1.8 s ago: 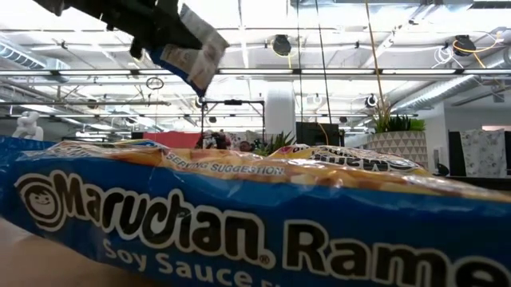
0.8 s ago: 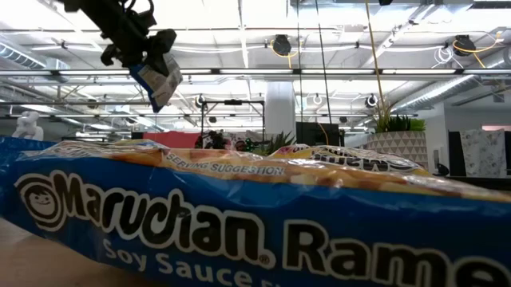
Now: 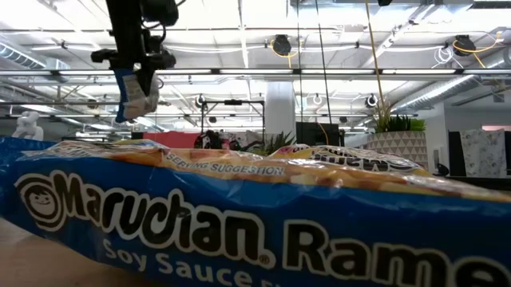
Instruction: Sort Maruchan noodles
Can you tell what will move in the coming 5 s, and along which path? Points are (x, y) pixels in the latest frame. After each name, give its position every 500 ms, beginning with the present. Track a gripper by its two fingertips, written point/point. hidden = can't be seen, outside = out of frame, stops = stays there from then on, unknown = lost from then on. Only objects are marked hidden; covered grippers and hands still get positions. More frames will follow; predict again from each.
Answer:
blue soy sauce ramen packet: (136, 94) (117, 106) (111, 119) (115, 130) (122, 143) (122, 143) (129, 143) hidden hidden hidden hidden
robot's left gripper: (135, 95)/(146, 96) (117, 103)/(131, 105) (106, 120)/(120, 123) (108, 121)/(123, 125) (115, 116)/(136, 122) (88, 104)/(110, 116) (132, 132)/(145, 136) (151, 140)/(162, 141) (137, 148)/(148, 152) (137, 148)/(149, 151) (158, 104)/(163, 96)

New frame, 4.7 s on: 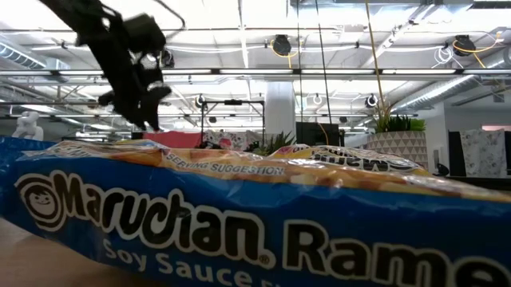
robot's left gripper: (149, 127)/(160, 128) (161, 84)/(160, 69) (143, 49)/(124, 23) (158, 76)/(154, 59) (152, 103)/(148, 91) (160, 101)/(156, 90) (170, 97)/(166, 87) (171, 98)/(168, 88) (165, 103)/(162, 94) (162, 106)/(159, 97) (160, 107)/(157, 99)
robot's right gripper: outside outside outside outside (304, 64)/(304, 73) (307, 143)/(311, 145) (294, 163)/(299, 163) (295, 178)/(299, 178) (347, 159)/(336, 171) (373, 135)/(361, 150) (380, 111)/(364, 134)

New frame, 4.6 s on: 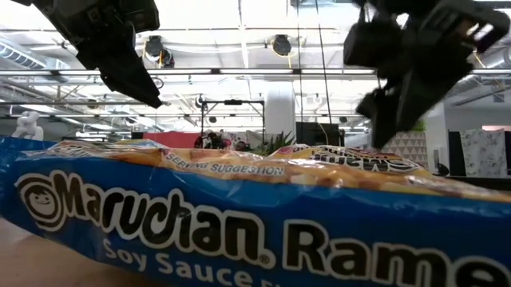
dark red beef ramen packet: (348, 166) (347, 165) (347, 165) (331, 150) (311, 131) (311, 96) (303, 51) (292, 31) (283, 20) (283, 21) (285, 24)
robot's left gripper: (161, 106)/(158, 98) (161, 107)/(158, 98) (166, 102)/(162, 93) (167, 101)/(164, 92) (173, 97)/(172, 89) (202, 51)/(203, 37) (220, 3)/outside (228, 4)/outside (262, 27)/outside (280, 41)/(283, 1) (281, 31)/(282, 13)
robot's right gripper: (373, 116)/(361, 134) (384, 122)/(367, 144) (375, 152)/(361, 172) (358, 160)/(357, 161) (315, 93)/(315, 93) (312, 47)/(312, 47) outside outside outside stops

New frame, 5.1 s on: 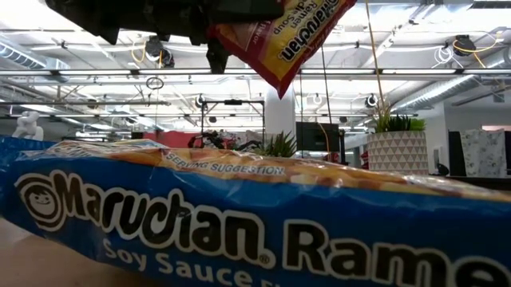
dark red beef ramen packet: (285, 25) (258, 7) (141, 1) (42, 13) (0, 4) hidden hidden hidden hidden hidden hidden
robot's left gripper: (281, 31)/(282, 13) (263, 18)/outside outside (14, 6)/outside outside outside outside outside outside outside outside

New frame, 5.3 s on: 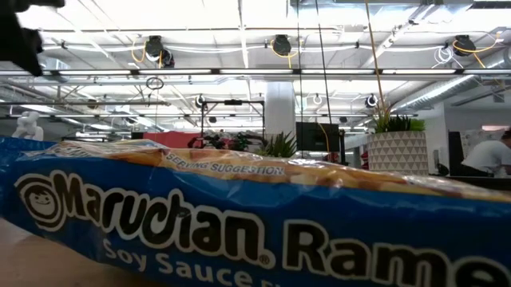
orange chicken ramen packet: hidden hidden hidden hidden hidden hidden hidden (290, 114) (296, 71) (295, 53) (290, 47)
robot's left gripper: (44, 74)/(26, 48) (116, 41)/(99, 15) (121, 52)/(105, 33) (127, 45)/(109, 25) (129, 42)/(111, 21) (129, 42)/(111, 22) (129, 42)/(111, 22) (148, 8)/outside (198, 13)/outside (236, 40)/(239, 22) (248, 53)/(259, 34)
robot's right gripper: outside (280, 32)/(286, 37) (275, 120)/(280, 123) (288, 160)/(293, 156) (286, 179)/(291, 174) (281, 168)/(282, 167) (279, 140)/(279, 140) (288, 65)/(288, 65) (299, 25)/(299, 25) (299, 7)/(299, 7) (298, 6)/(298, 6)

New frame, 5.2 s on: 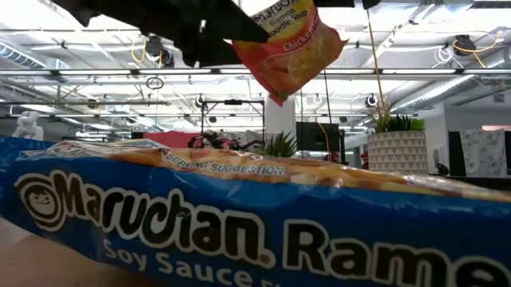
orange chicken ramen packet: (288, 45) (291, 44) (291, 45) (288, 61) (279, 104) (290, 86) (290, 84) (287, 85) (287, 88) (286, 90) (291, 86)
robot's left gripper: (253, 58)/(269, 37) (264, 64)/(280, 50) (270, 56)/(276, 50) (266, 72)/(272, 69) (252, 117)/(255, 115) (264, 94)/(269, 88) (273, 69)/(277, 62) (261, 91)/(264, 87) (257, 95)/(258, 94) (258, 95)/(259, 93) (263, 79)/(265, 71)
robot's right gripper: (298, 4)/(298, 4) (297, 2)/(297, 2) (298, 2)/(298, 2) (304, 0)/(306, 0) (306, 10)/(310, 17) (295, 12)/(298, 22) outside/(313, 2) (280, 44)/(287, 52) (277, 81)/(280, 85) (288, 70)/(289, 73) (298, 62)/(297, 65)

